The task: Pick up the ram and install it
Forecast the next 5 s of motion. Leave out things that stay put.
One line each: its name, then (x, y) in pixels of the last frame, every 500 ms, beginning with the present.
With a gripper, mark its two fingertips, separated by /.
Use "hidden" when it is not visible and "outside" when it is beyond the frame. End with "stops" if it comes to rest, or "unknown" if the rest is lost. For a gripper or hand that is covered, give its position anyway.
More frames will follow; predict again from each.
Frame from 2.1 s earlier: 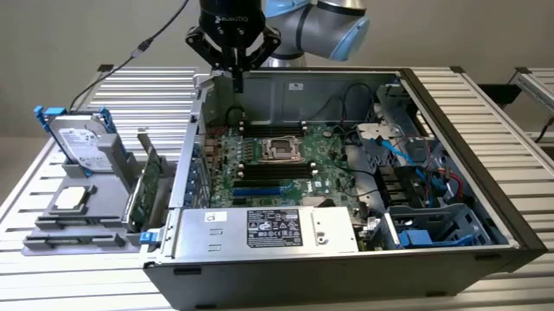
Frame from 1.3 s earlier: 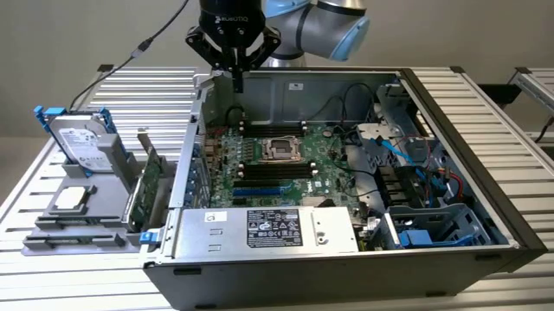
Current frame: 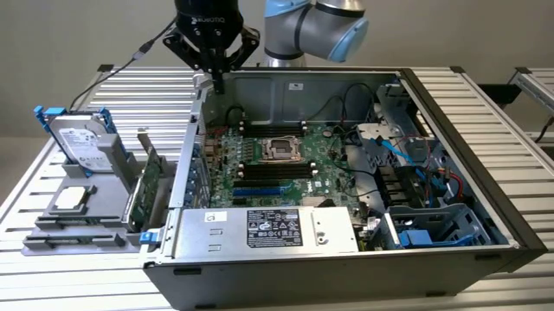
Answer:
gripper: (221, 91)/(220, 91) (206, 93)/(205, 93) (190, 95)/(190, 95) (175, 97)/(175, 97) (160, 99)/(159, 99) (144, 101)/(144, 101) (129, 104)/(129, 104) (121, 109)/(120, 109) (112, 114)/(111, 114) (101, 119)/(101, 119) (94, 125)/(93, 125)

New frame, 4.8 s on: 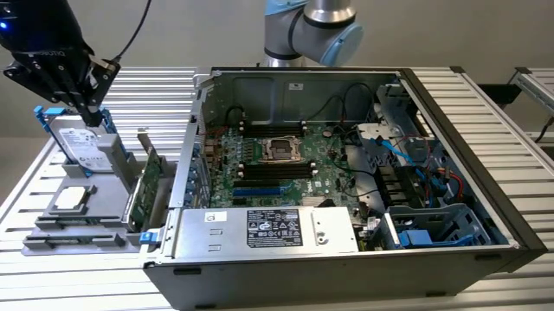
gripper: (96, 123)/(96, 123) (90, 128)/(90, 128) (86, 130)/(86, 130) (83, 132)/(82, 132) (80, 134)/(80, 134) (76, 137)/(76, 137) (73, 139)/(72, 139) (69, 140)/(68, 140) (63, 143)/(62, 143) (57, 145)/(57, 145) (55, 146)/(55, 146)

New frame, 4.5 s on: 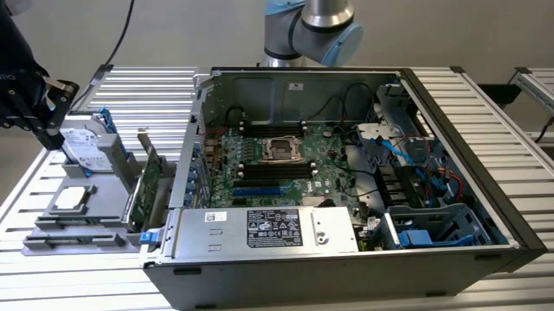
gripper: (57, 145)/(57, 145) (55, 146)/(55, 146) (55, 146)/(55, 146) (55, 146)/(55, 146) (54, 147)/(54, 147) (54, 149)/(53, 149) (54, 150)/(53, 150) (54, 151)/(53, 151) (54, 153)/(53, 153) (51, 153)/(51, 153) (49, 154)/(49, 154)

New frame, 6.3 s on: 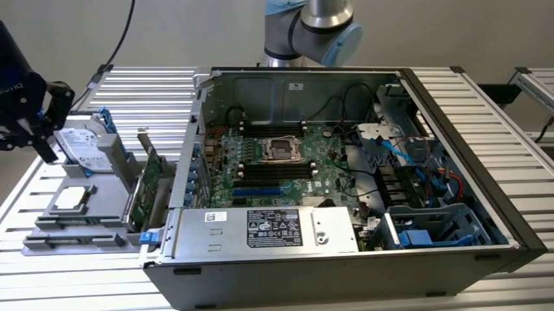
gripper: (51, 159)/(50, 159) (51, 161)/(51, 161) (52, 162)/(52, 162) (53, 164)/(53, 164) (54, 165)/(53, 165) (54, 166)/(54, 166) (54, 167)/(54, 167) (55, 167)/(54, 168) (55, 167)/(54, 168) (58, 168)/(52, 175) (58, 176)/(53, 184)

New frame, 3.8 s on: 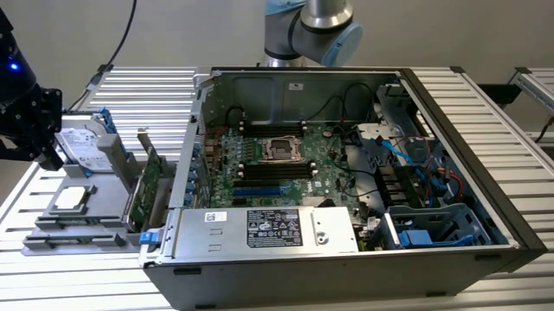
gripper: (54, 168)/(54, 168) (56, 167)/(53, 171) (58, 173)/(52, 181) (59, 180)/(53, 188) (62, 182)/(52, 197) (62, 188)/(53, 203) (62, 195)/(54, 211) (63, 203)/(55, 220) (63, 209)/(55, 225) (63, 212)/(55, 229) (65, 215)/(58, 232)

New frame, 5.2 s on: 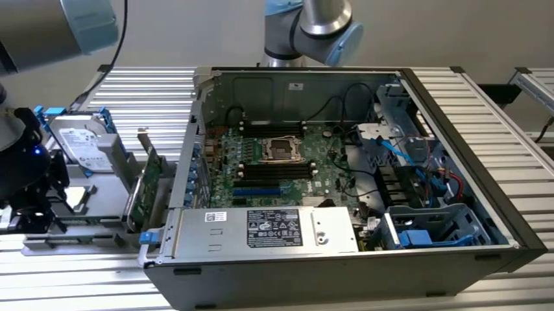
gripper: (66, 217)/(59, 233) (69, 220)/(63, 236) (72, 223)/(66, 239) (74, 226)/(69, 242) (77, 228)/(71, 244) (79, 231)/(74, 247) stops

